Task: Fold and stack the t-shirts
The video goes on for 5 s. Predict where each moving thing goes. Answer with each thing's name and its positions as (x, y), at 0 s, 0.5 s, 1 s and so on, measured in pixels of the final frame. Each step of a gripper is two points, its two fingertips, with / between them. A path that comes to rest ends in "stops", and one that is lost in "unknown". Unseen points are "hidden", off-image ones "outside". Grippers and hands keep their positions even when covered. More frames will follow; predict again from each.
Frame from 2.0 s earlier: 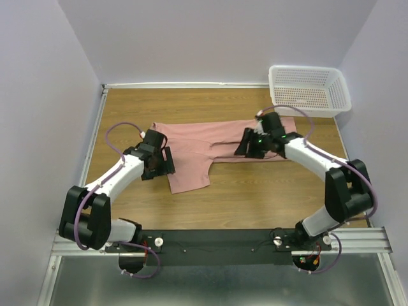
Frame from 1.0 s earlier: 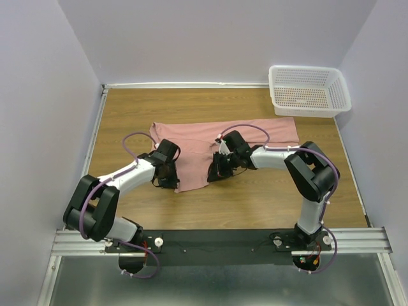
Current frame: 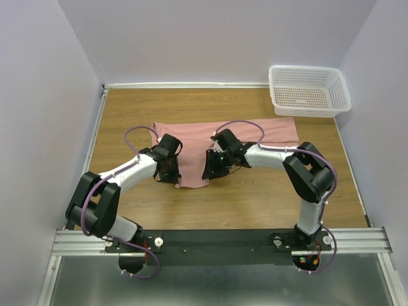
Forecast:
robot's left gripper: (178, 182)/(178, 182) (176, 180)/(176, 180) (176, 132)/(176, 132) (173, 122)/(173, 122) (177, 129)/(177, 129) (178, 127)/(178, 127) (177, 136)/(177, 136) (177, 138)/(177, 138) (167, 144)/(182, 139) (166, 149)/(173, 147) (162, 154)/(167, 152)
robot's right gripper: (203, 178)/(208, 178) (207, 178)/(207, 178) (209, 138)/(209, 138) (207, 132)/(207, 132) (212, 133)/(212, 133) (212, 132)/(212, 132) (212, 134)/(212, 134) (213, 135)/(213, 135) (218, 134)/(224, 135) (230, 155)/(234, 155) (234, 154)/(236, 154)

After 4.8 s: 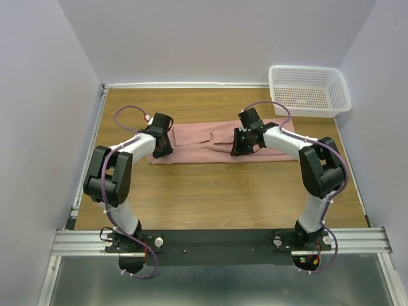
robot's right gripper: (232, 154)/(234, 154) (237, 152)/(239, 152) (246, 130)/(248, 130) (246, 150)/(251, 150) (268, 144)/(283, 151) (275, 144)/(287, 158) (274, 140)/(285, 154) (274, 139)/(284, 154) (274, 132)/(284, 146) (275, 112)/(286, 123) (275, 145)/(283, 152)

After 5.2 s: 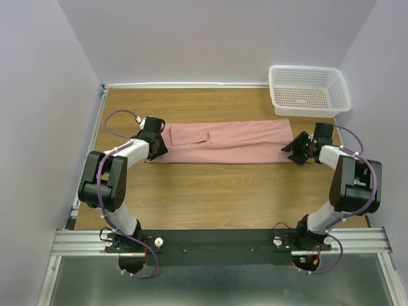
pink t-shirt: (221, 142) (217, 145) (217, 145) (217, 145) (217, 145) (217, 145) (214, 147) (208, 152) (205, 155) (201, 156) (198, 157)
robot's left gripper: (157, 154)/(163, 152) (149, 157)/(162, 151) (150, 151)/(163, 144) (149, 158)/(161, 151) (152, 150)/(164, 143) (176, 137)/(182, 134) (178, 132)/(184, 129) (177, 116)/(185, 113) (163, 105)/(178, 99) (170, 127)/(182, 122) (174, 120)/(185, 116)
robot's right gripper: (283, 150)/(289, 157) (276, 149)/(282, 155) (220, 136)/(223, 139) (212, 142)/(214, 145) (228, 127)/(238, 129) (264, 148)/(270, 149) (259, 156)/(266, 157) (213, 198)/(220, 194) (216, 184)/(226, 177) (225, 187)/(234, 180) (208, 200)/(217, 193)

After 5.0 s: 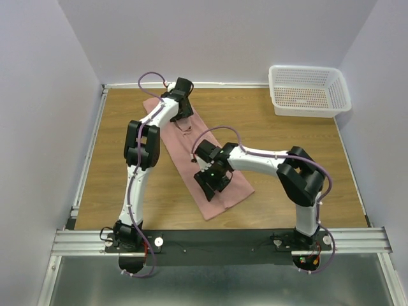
pink t-shirt: (198, 157) (193, 154) (193, 154) (193, 154) (195, 152) (199, 151) (203, 149) stops
robot's left gripper: (174, 120)/(185, 116) (182, 114)/(195, 112) (176, 89)/(192, 84) (182, 112)/(192, 110) (185, 119)/(193, 117) (198, 118)/(208, 116) (183, 101)/(199, 96) (157, 178)/(176, 175) (169, 196)/(187, 193) (177, 204)/(192, 201) (181, 208)/(190, 207)
robot's right gripper: (208, 200)/(217, 194) (187, 199)/(197, 193) (202, 179)/(213, 173) (214, 184)/(220, 181) (216, 188)/(222, 186) (222, 188)/(228, 186) (221, 181)/(233, 178) (231, 193)/(242, 192) (234, 197)/(242, 197) (238, 199)/(238, 199) (238, 199)/(238, 199)

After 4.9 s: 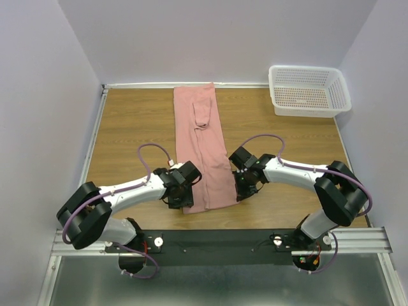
pink t-shirt: (203, 149) (203, 149) (205, 157) (204, 152) (203, 141) (203, 137) stops
robot's left gripper: (180, 207)/(190, 206) (188, 211)/(189, 210) (187, 218)/(187, 218) (188, 213)/(188, 213) (181, 171)/(181, 171) (178, 158)/(178, 158) (177, 155)/(177, 155) (171, 157)/(181, 156) (189, 155)/(192, 155) (192, 177)/(192, 177) (194, 175)/(194, 175)
robot's right gripper: (238, 199)/(238, 199) (238, 200)/(238, 200) (244, 208)/(244, 208) (236, 195)/(236, 195) (232, 157)/(232, 157) (231, 150)/(231, 150) (229, 148)/(229, 148) (226, 148)/(230, 148) (212, 149)/(215, 149) (204, 158)/(204, 158) (204, 151)/(204, 151)

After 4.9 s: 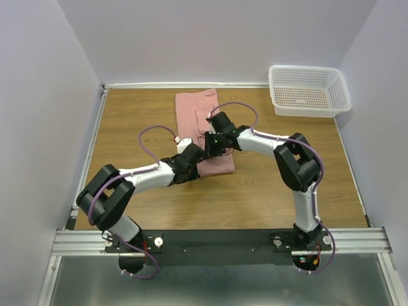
robot's left gripper: (194, 175)/(194, 175) (193, 178)/(193, 178) (180, 155)/(187, 153) (180, 147)/(180, 147) (172, 144)/(179, 142) (193, 174)/(193, 174) (189, 179)/(189, 179) (197, 160)/(197, 160) (193, 175)/(194, 175) (181, 178)/(195, 173) (181, 187)/(193, 183)
robot's right gripper: (204, 157)/(204, 157) (207, 130)/(208, 130) (213, 128)/(219, 128) (218, 140)/(221, 141) (224, 135)/(227, 137) (211, 165)/(213, 166) (225, 172)/(226, 173) (229, 159)/(230, 160) (237, 163)/(238, 164) (234, 160)/(243, 161) (238, 173)/(251, 173)

